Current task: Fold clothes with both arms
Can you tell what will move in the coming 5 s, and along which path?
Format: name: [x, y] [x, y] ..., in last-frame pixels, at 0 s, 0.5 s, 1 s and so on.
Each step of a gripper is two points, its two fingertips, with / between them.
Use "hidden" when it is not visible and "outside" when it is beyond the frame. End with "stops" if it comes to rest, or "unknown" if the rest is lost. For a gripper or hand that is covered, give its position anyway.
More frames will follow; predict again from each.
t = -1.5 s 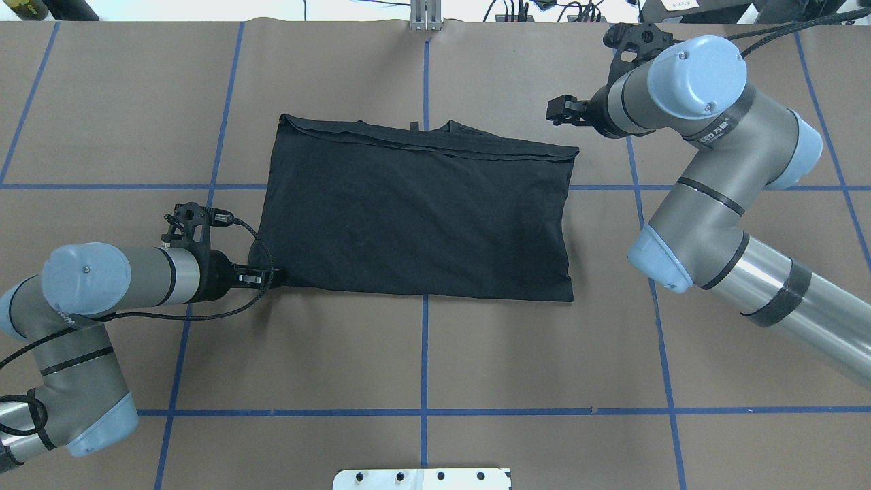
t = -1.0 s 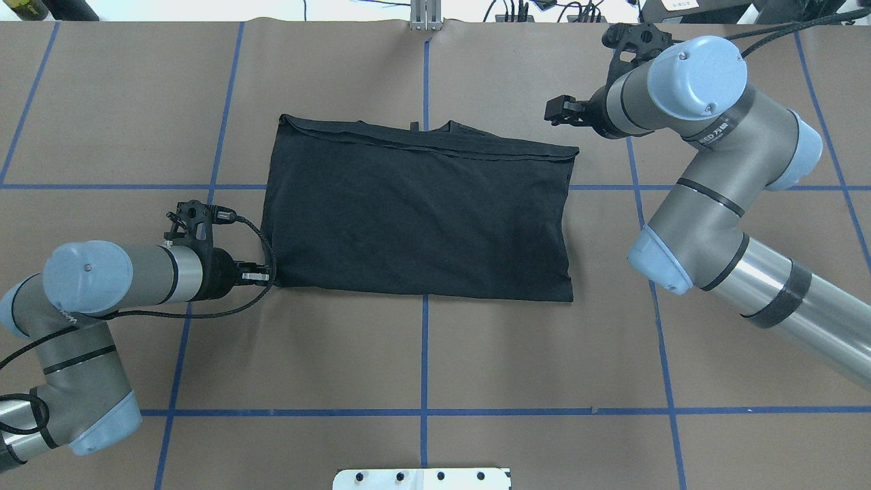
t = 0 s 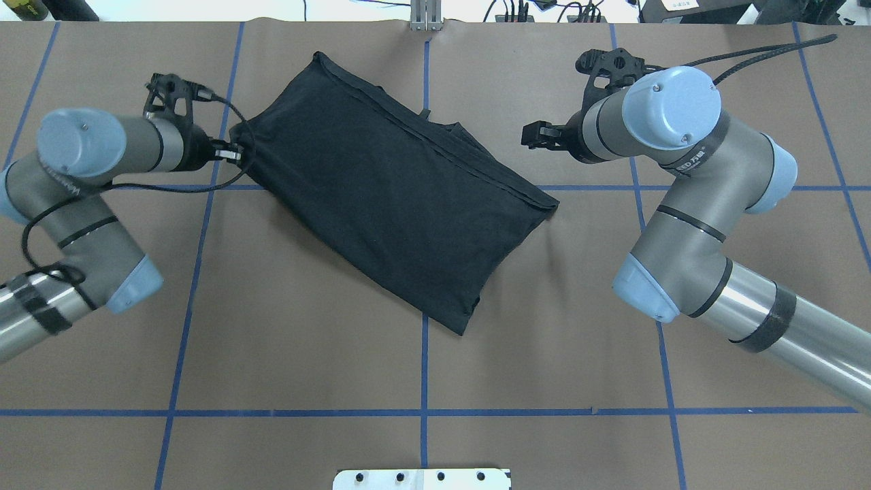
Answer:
black shirt: [393, 189] [381, 176] [368, 162] [356, 149] [355, 148] [355, 148] [355, 148] [355, 148] [355, 148] [355, 154] [358, 186]
robot's left gripper: [238, 150]/[241, 151] [245, 69]/[248, 70] [205, 46]/[224, 54] [156, 64]/[198, 83] [150, 71]/[192, 88] stops
robot's right gripper: [532, 143]/[583, 150] [527, 146]/[578, 154] [511, 158]/[561, 166] [458, 135]/[506, 148] [429, 118]/[472, 133] [434, 124]/[470, 136] [436, 131]/[469, 141] [436, 137]/[460, 144] [439, 139]/[450, 142] [431, 142]/[433, 142] [443, 200]/[444, 200]

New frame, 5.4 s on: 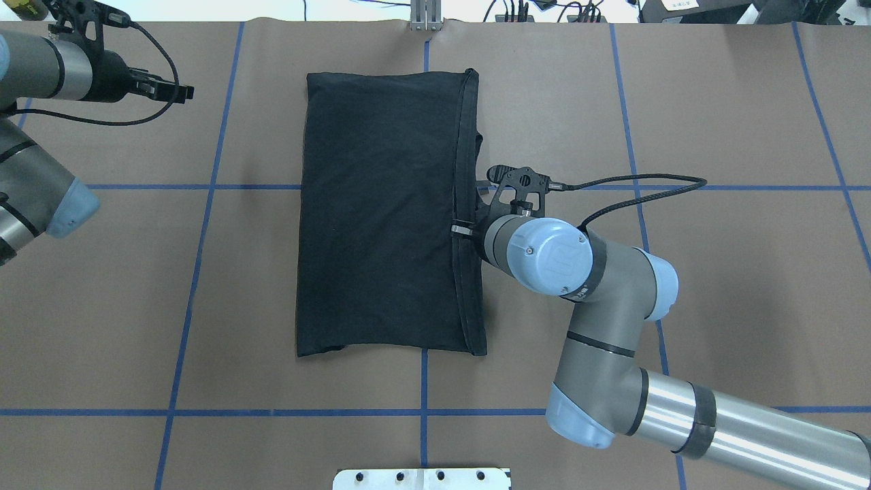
robot's right gripper: [474, 230]/[475, 230] [471, 236]/[487, 239] [428, 215]/[480, 223] [442, 245]/[491, 246] [446, 275]/[495, 273] [454, 279]/[501, 275] [469, 270]/[516, 262] [513, 277]/[564, 268] [519, 272]/[572, 263] [450, 251]/[501, 245] [460, 256]/[509, 249]

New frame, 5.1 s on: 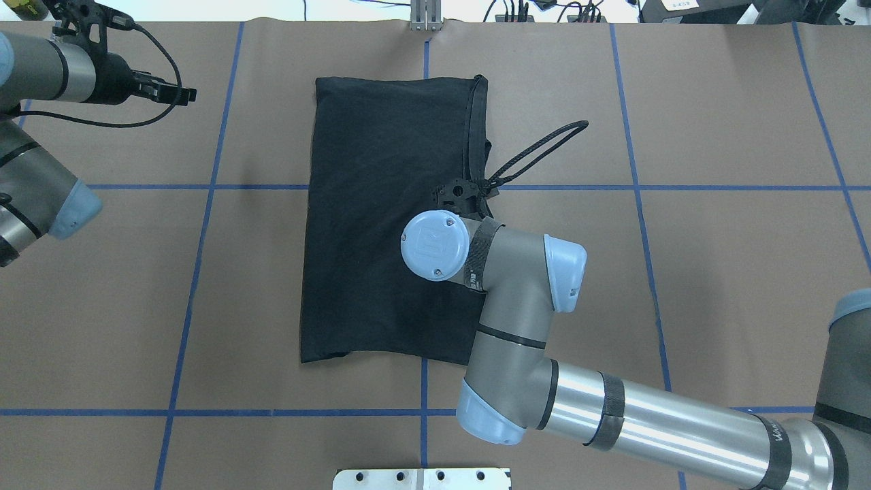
black shirt: [400, 222] [400, 222] [405, 219] [415, 216] stops
robot's left gripper: [153, 79]/[195, 95] [153, 79]/[195, 95] [153, 79]/[195, 94] [154, 79]/[196, 95] [155, 78]/[197, 94] [184, 89]/[228, 95] [268, 183]/[315, 180] [291, 275]/[339, 271] [292, 323]/[340, 319] [308, 334]/[346, 332] [321, 343]/[351, 341]
robot's right gripper: [466, 258]/[514, 251] [465, 265]/[513, 256] [481, 267]/[527, 256] [518, 228]/[565, 214] [543, 213]/[592, 199] [519, 189]/[572, 186] [518, 194]/[569, 199] [521, 194]/[572, 199] stops

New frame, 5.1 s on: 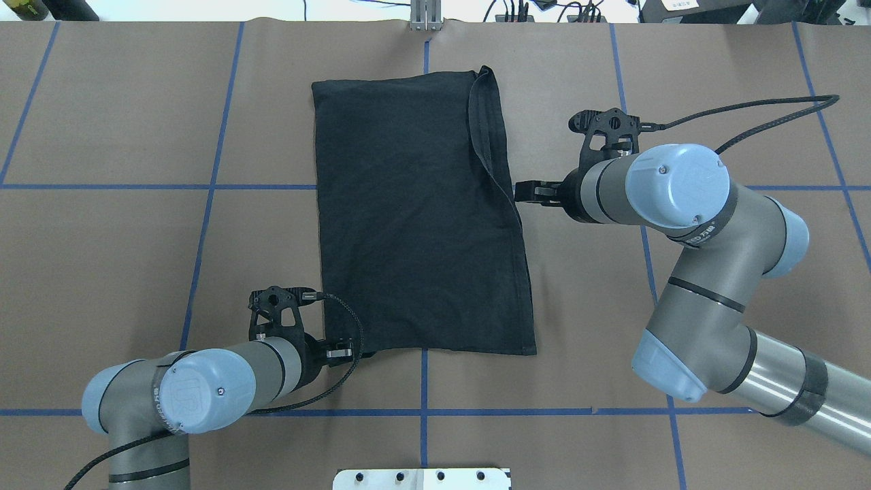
robot's left gripper: [323, 344]/[352, 342] [330, 346]/[350, 345] [337, 346]/[340, 345] [340, 344]/[340, 344] stops
robot's right gripper: [525, 195]/[576, 200] [525, 196]/[576, 200] [524, 195]/[576, 200] [522, 197]/[573, 205] [492, 235]/[540, 253] [473, 279]/[516, 299] [472, 290]/[511, 307] [467, 288]/[495, 301] [467, 289]/[493, 301] [473, 293]/[475, 294] [472, 290]/[474, 291]

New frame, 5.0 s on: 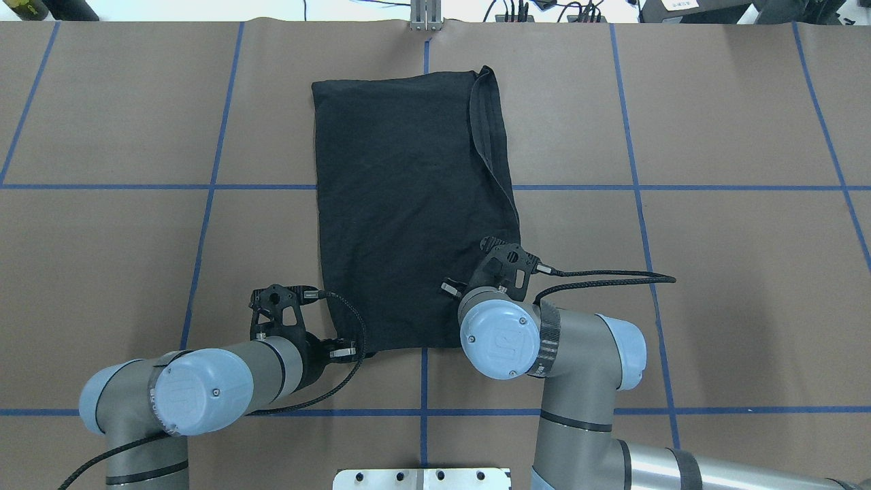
black shirt: [418, 216] [415, 223] [414, 260] [415, 252] [415, 223] [415, 205] [415, 196] [415, 192] stops
robot's left gripper: [344, 343]/[344, 343] [347, 340]/[347, 340] [342, 345]/[342, 345] [333, 299]/[333, 299] [331, 229]/[331, 229] [320, 152]/[321, 152] [323, 116]/[323, 116] [319, 117]/[320, 117] [307, 116]/[334, 116] [268, 111]/[316, 119] [257, 109]/[305, 118]
robot's right gripper: [472, 291]/[474, 292] [469, 280]/[471, 280] [471, 319]/[473, 320] [478, 302]/[480, 302] [471, 249]/[473, 250] [464, 191]/[466, 192] [450, 149]/[452, 150] [452, 135]/[454, 136] [445, 105]/[468, 117] [420, 109]/[468, 130] [415, 166]/[457, 176]

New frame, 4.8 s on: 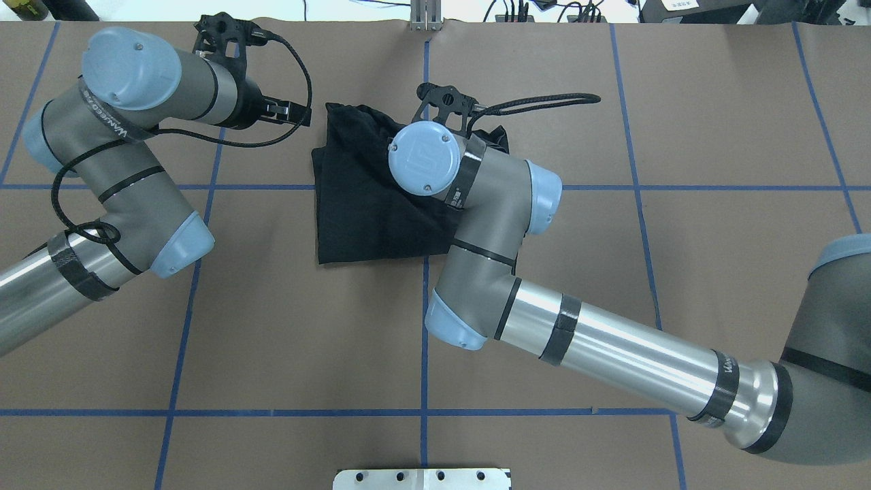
robot's left gripper: [258, 111]/[306, 120] [256, 109]/[304, 118] [255, 107]/[304, 116] [256, 107]/[305, 116] [257, 106]/[305, 115] [196, 86]/[246, 102] [16, 29]/[75, 64] outside outside outside outside
robot's right gripper: [410, 153]/[456, 168] [425, 173]/[457, 177] [461, 141]/[462, 141] [477, 84]/[482, 84] [460, 60]/[494, 62] [504, 64]/[557, 64] [669, 97]/[726, 85] outside outside outside outside

